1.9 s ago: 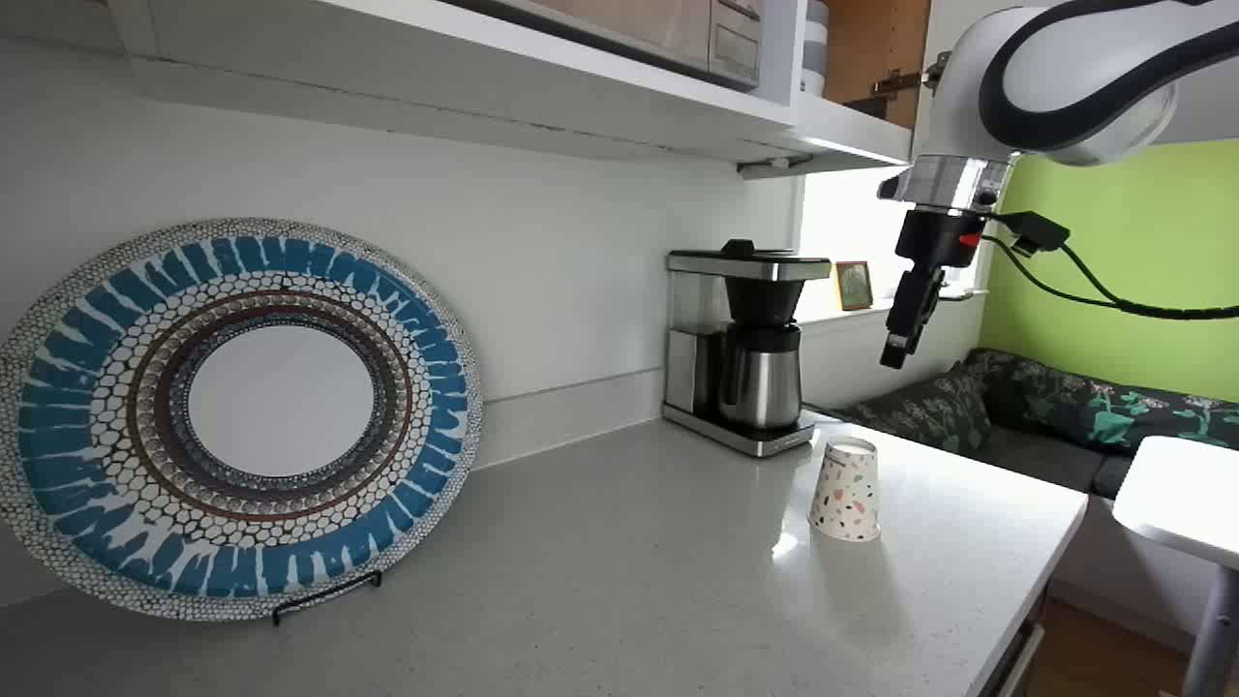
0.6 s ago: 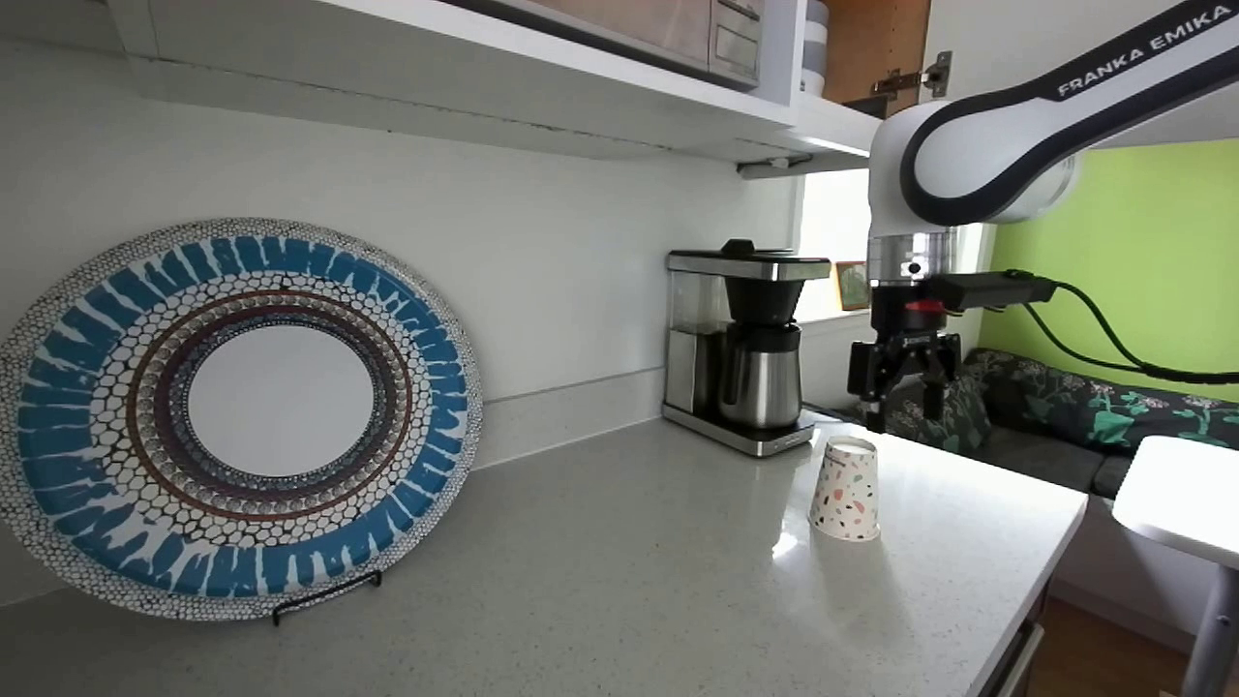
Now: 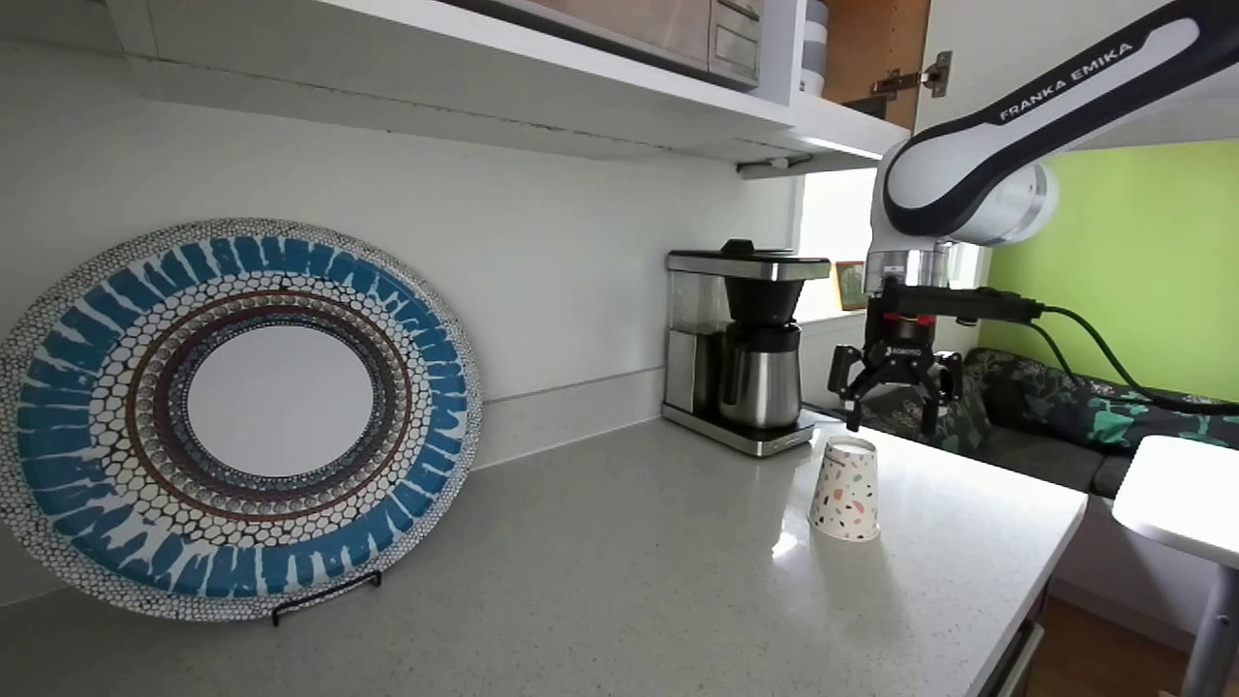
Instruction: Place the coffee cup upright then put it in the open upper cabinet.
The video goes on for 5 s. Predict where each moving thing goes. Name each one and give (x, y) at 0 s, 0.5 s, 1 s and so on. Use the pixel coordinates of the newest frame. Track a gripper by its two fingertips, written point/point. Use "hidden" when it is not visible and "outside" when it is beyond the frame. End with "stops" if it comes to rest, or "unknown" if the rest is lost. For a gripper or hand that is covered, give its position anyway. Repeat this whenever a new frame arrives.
speckled paper coffee cup: (846, 490) (846, 490) (846, 490) (849, 488) (867, 476) (871, 435) (870, 452) (879, 471) (873, 484) stops
gripper: (927, 435)/(857, 432) (908, 452)/(838, 442) (890, 456)/(821, 439) (892, 473)/(827, 459) (897, 462)/(851, 457) (898, 418)/(853, 424) (892, 436)/(846, 448) (901, 457)/(854, 474) (914, 457)/(845, 478) (923, 447)/(853, 457) (922, 446)/(852, 441)

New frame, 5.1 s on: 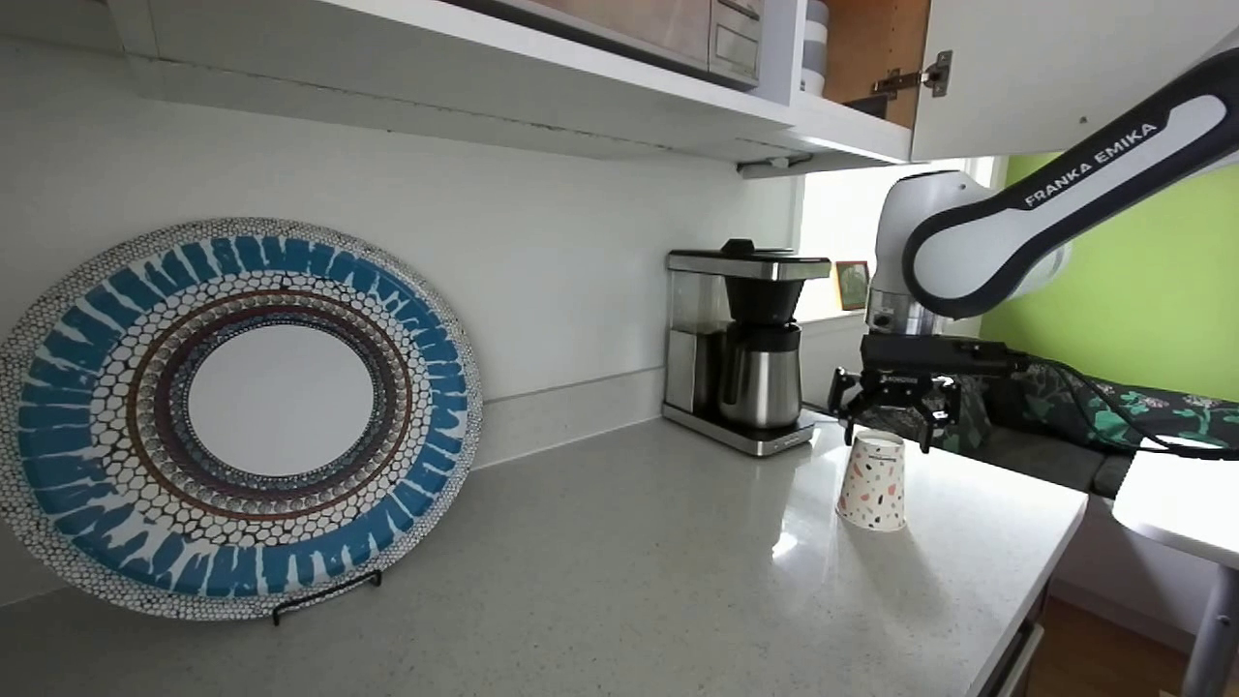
speckled paper coffee cup: (873, 482) (873, 482) (871, 482) (871, 482) (875, 484) (876, 465) (859, 436) (854, 451) (856, 464) (859, 471) (853, 481)
gripper: (921, 449)/(851, 443) (911, 465)/(843, 453) (900, 467)/(835, 448) (908, 466)/(841, 448) (904, 467)/(855, 456) (902, 446)/(856, 439) (882, 415)/(836, 415) (870, 435)/(825, 439) (876, 455)/(830, 457) (879, 459)/(830, 461) (890, 454)/(820, 453)

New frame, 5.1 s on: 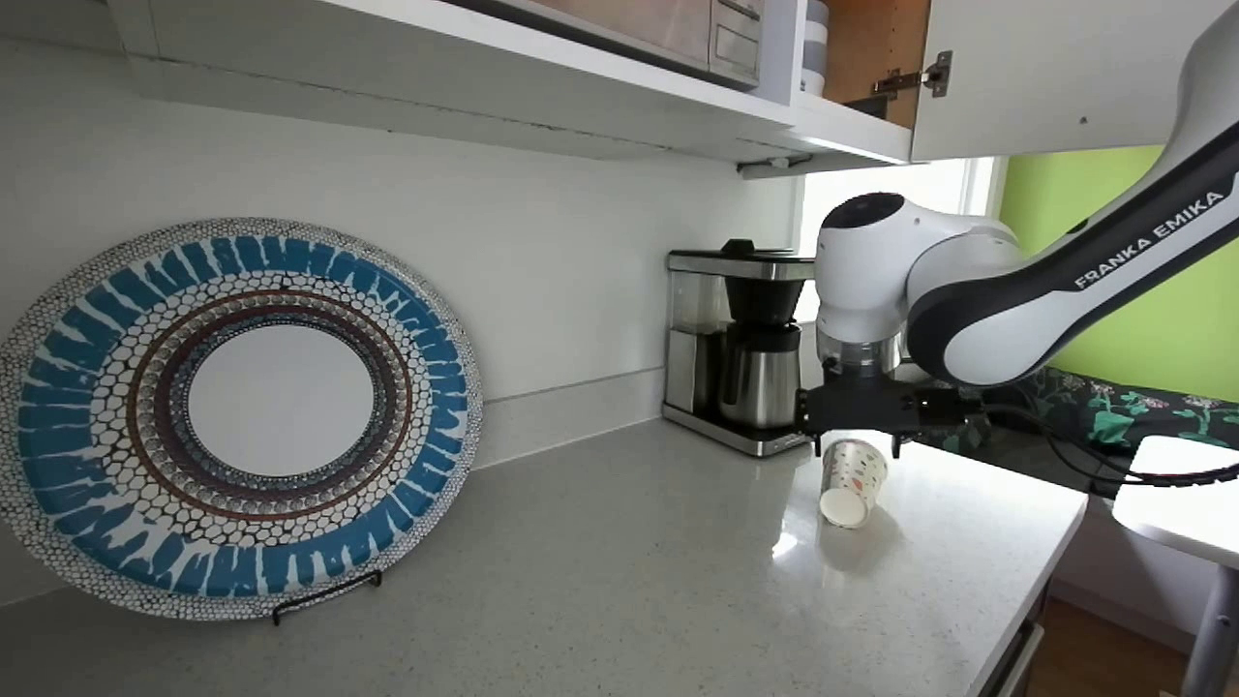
gripper: (890, 451)/(820, 451) (888, 419)/(821, 411) (910, 431)/(844, 421) (942, 439)/(876, 431) (958, 466)/(890, 456) (937, 484)/(871, 462) (910, 492)/(864, 470) (893, 473)/(884, 469) (894, 462)/(885, 457) (916, 476)/(868, 453) (930, 504)/(861, 474)

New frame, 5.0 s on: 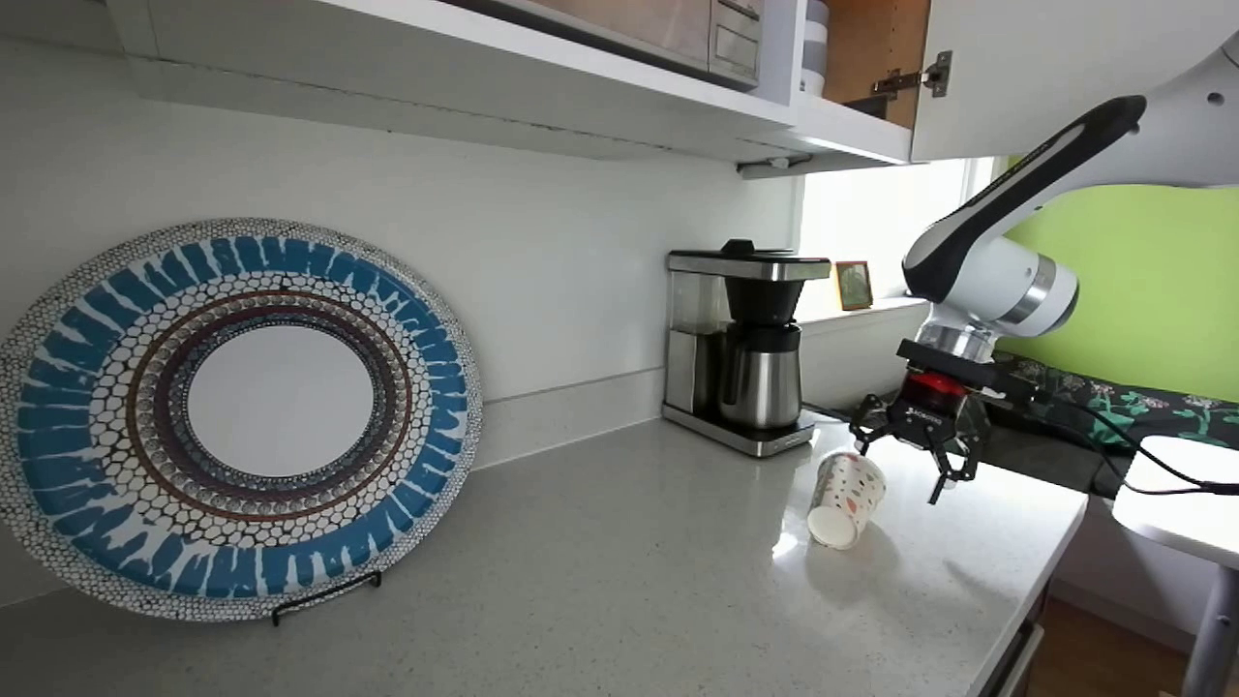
speckled paper coffee cup: (846, 500) (839, 510) (830, 515) (834, 476) (875, 411) (877, 358) (878, 305) (883, 242) (893, 161) (904, 111) (903, 85)
gripper: (930, 504)/(861, 474) (904, 520)/(849, 491) (868, 524)/(853, 514) (864, 479)/(861, 477) (904, 400)/(901, 399) (913, 357)/(910, 356) (901, 321)/(898, 321) (905, 220)/(903, 220) (911, 138)/(909, 137) (927, 90)/(926, 90) (919, 60)/(918, 59)

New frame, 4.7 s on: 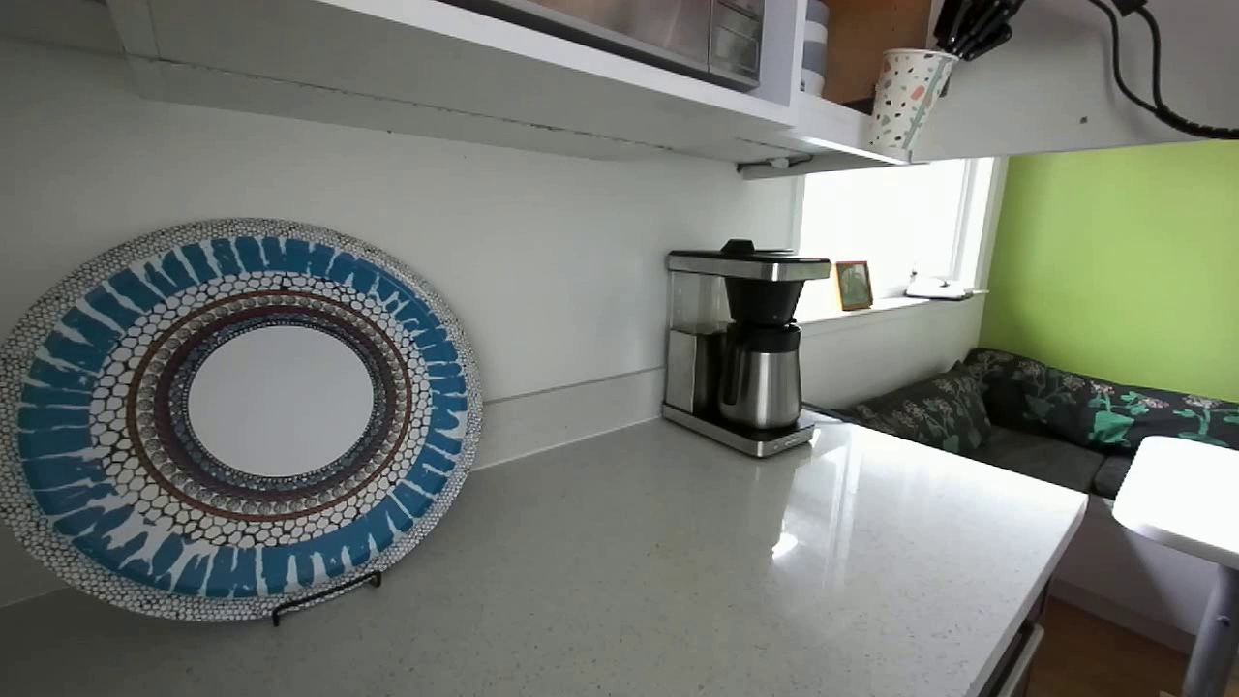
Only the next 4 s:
speckled paper coffee cup: (908, 99) (901, 78) (894, 57) (882, 49) (861, 55) (843, 58) (833, 61) stops
gripper: (927, 80)/(925, 79) (917, 57)/(915, 56) (914, 45)/(913, 43) (907, 37)/(906, 35) (882, 50)/(880, 49) (872, 63)/(860, 52) (880, 65)/(845, 34) (901, 34)/outside outside

